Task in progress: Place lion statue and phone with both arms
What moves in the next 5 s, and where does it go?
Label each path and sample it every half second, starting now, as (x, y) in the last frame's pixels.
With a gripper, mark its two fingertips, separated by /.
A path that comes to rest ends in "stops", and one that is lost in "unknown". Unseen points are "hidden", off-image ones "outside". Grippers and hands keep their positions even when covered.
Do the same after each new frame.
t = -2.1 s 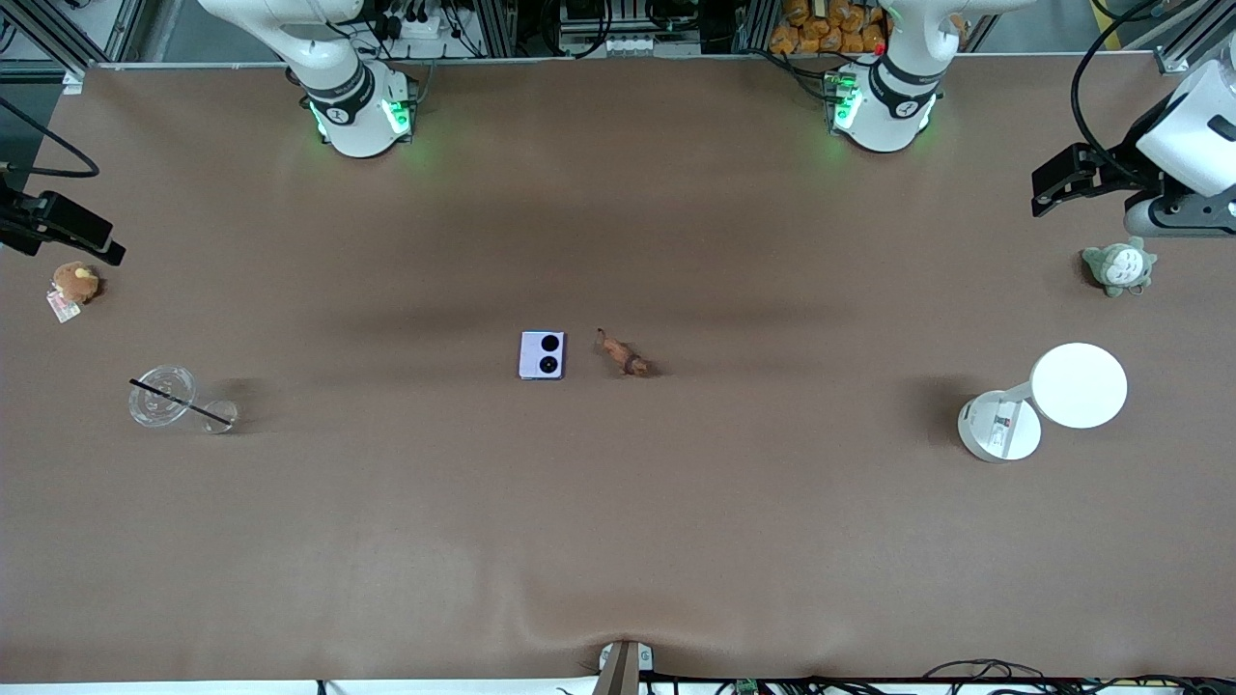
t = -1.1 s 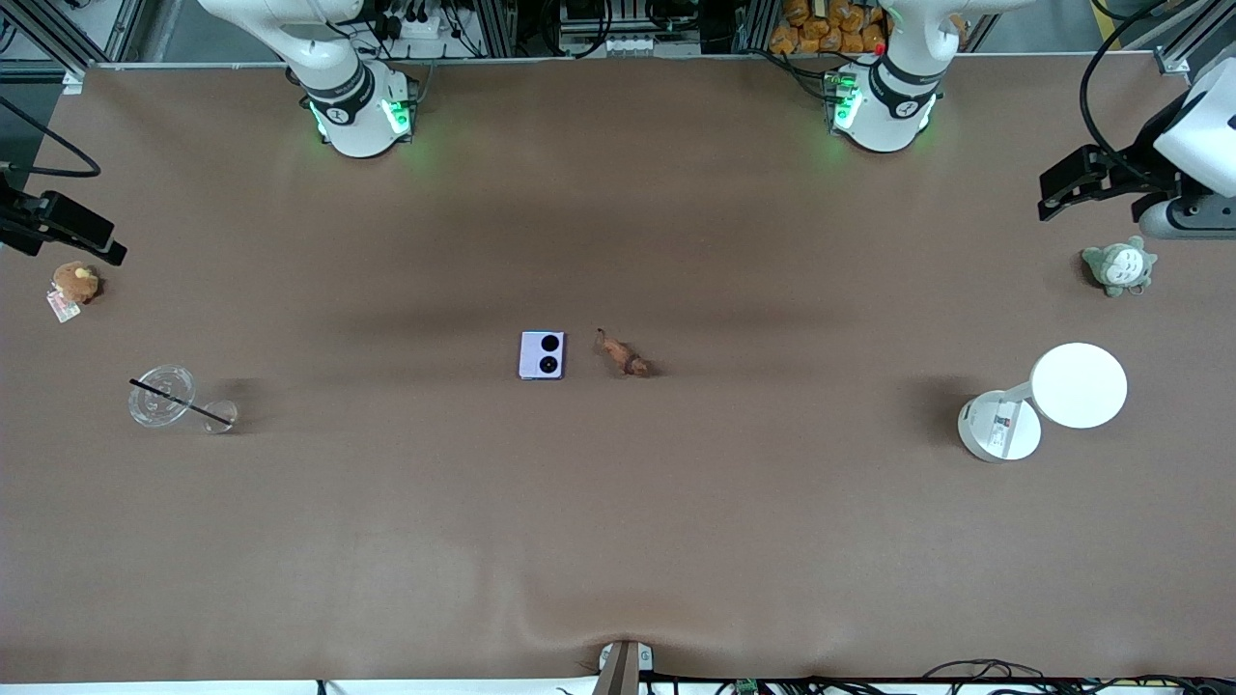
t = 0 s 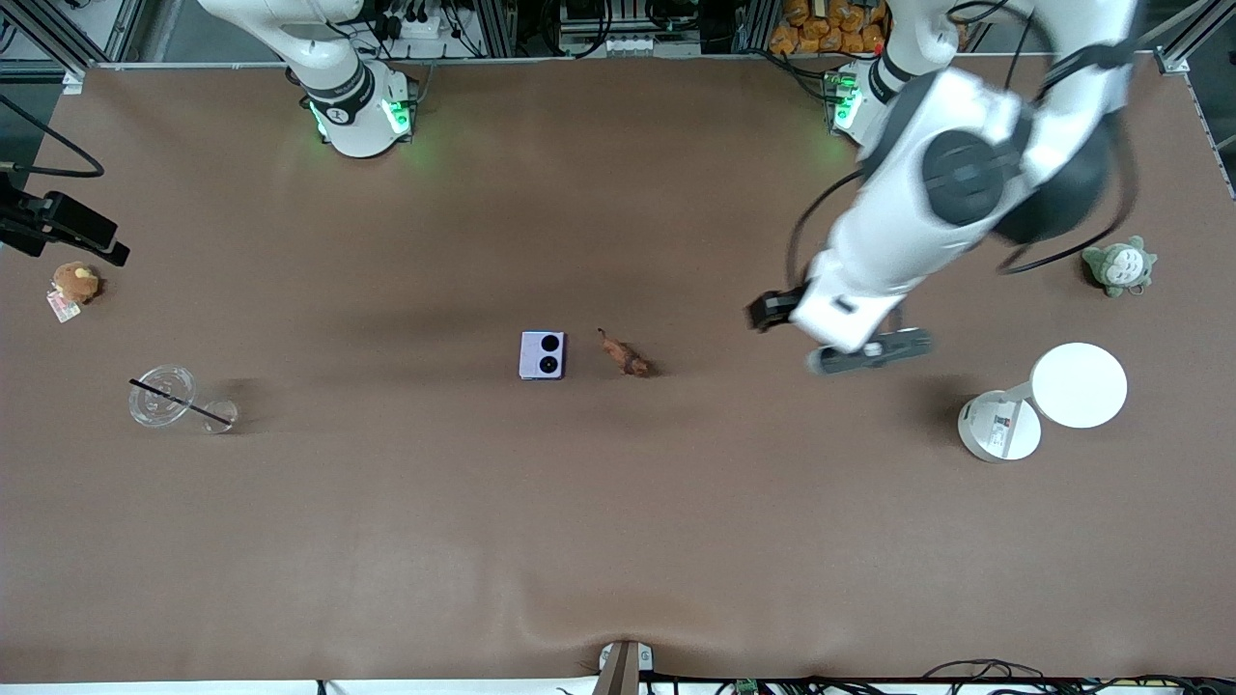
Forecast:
brown lion statue: (624, 357) hidden hidden hidden hidden hidden hidden hidden (894, 375) stops
robot's left gripper: (758, 331)/(822, 317) (658, 358)/(710, 333) (617, 365)/(659, 335) (605, 368)/(639, 340) (615, 365)/(629, 354) (652, 392)/(668, 382) (747, 384)/(766, 376) (820, 382)/(842, 376) (849, 382)/(871, 379) (883, 390)/(903, 389) (878, 391)/(899, 391)
robot's right gripper: (47, 251)/(124, 259) (55, 256)/(132, 263) (65, 262)/(142, 268) (121, 306)/(188, 316) (262, 378)/(321, 389) (401, 384)/(456, 385) (494, 367)/(545, 360) (503, 364)/(551, 358) (514, 358)/(562, 352) (525, 353)/(573, 349) (526, 354)/(568, 350)

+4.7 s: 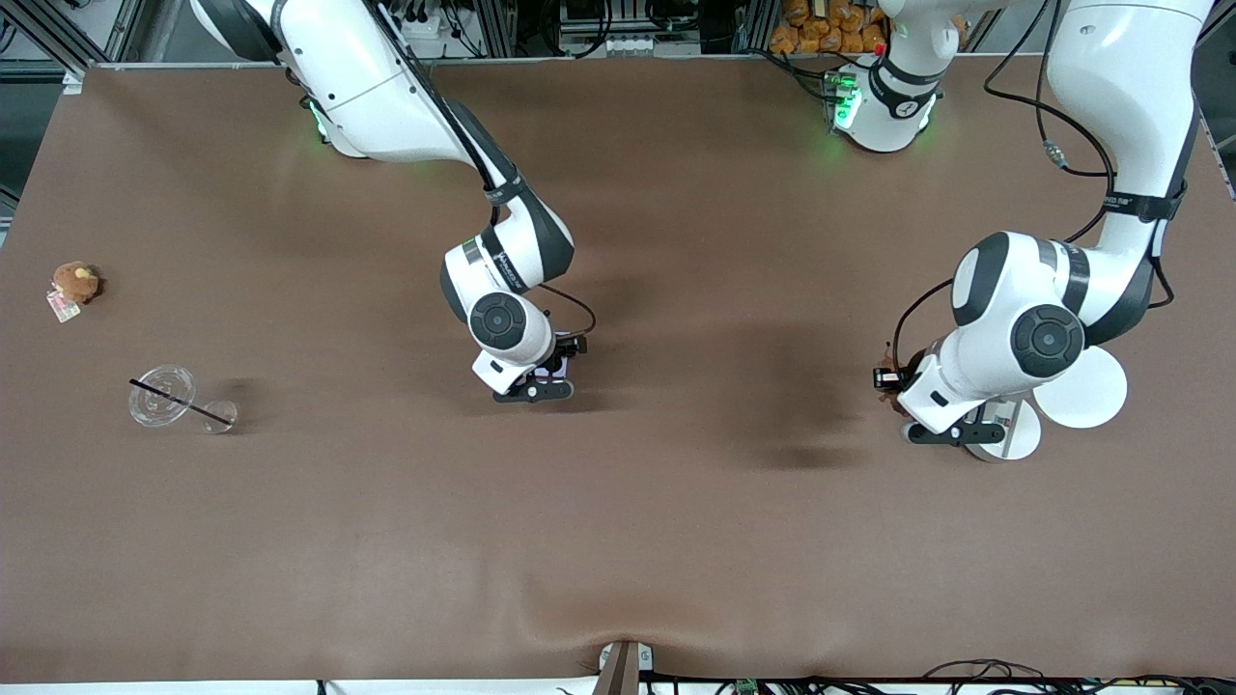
brown lion statue: (898, 380) (898, 386) hidden hidden (908, 422) stops
lavender flip phone: (543, 355) (508, 377) (404, 402) (301, 422) (279, 428) stops
robot's left gripper: (884, 390)/(905, 389) (875, 392)/(895, 392) (872, 398)/(892, 398) (893, 408)/(913, 409) (900, 425)/(920, 428) (897, 426)/(927, 430) (889, 430)/(946, 436) (885, 406)/(948, 410) (957, 351)/(1032, 350) (1018, 283)/(1103, 277) (1034, 206)/(1116, 196)
robot's right gripper: (525, 353)/(572, 349) (512, 362)/(554, 360) (388, 396)/(436, 401) (248, 422)/(297, 423) (267, 427)/(311, 428) (261, 430)/(305, 430) (258, 428)/(307, 429) (244, 440)/(295, 441) (147, 408)/(212, 403) (70, 247)/(145, 242) (36, 205)/(113, 203)

